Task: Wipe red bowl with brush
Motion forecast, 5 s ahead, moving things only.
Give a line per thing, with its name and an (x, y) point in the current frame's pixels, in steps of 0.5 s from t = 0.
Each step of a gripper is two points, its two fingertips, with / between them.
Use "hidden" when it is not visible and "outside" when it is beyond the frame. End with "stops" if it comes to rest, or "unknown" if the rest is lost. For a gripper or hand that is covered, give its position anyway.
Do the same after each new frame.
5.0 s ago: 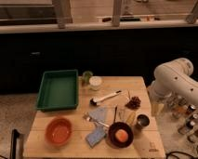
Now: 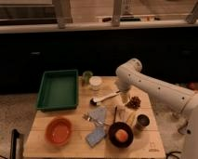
robot's right gripper: (124, 103)/(116, 86) (123, 102)/(114, 86) (122, 102)/(114, 86) (122, 103)/(114, 87) (121, 103)/(113, 87) (118, 102)/(109, 87) (116, 103)/(107, 89) (109, 101)/(105, 96) (106, 100)/(106, 99) stops

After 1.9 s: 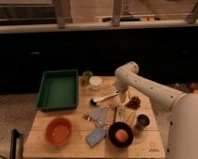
robot's right gripper: (122, 103)/(114, 87) (119, 102)/(110, 87) (117, 103)/(107, 88) (110, 102)/(105, 94) (106, 99)/(106, 99) (106, 100)/(106, 99) (107, 100)/(106, 99) (108, 101)/(105, 98) (111, 106)/(102, 93) (112, 106)/(102, 92) (114, 105)/(103, 92)

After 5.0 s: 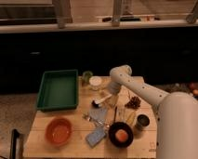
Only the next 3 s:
robot's right gripper: (114, 105)/(103, 92) (116, 102)/(105, 87) (115, 102)/(105, 89) (114, 104)/(104, 90) (111, 101)/(106, 96) (110, 99)/(109, 98) (111, 97)/(110, 96)

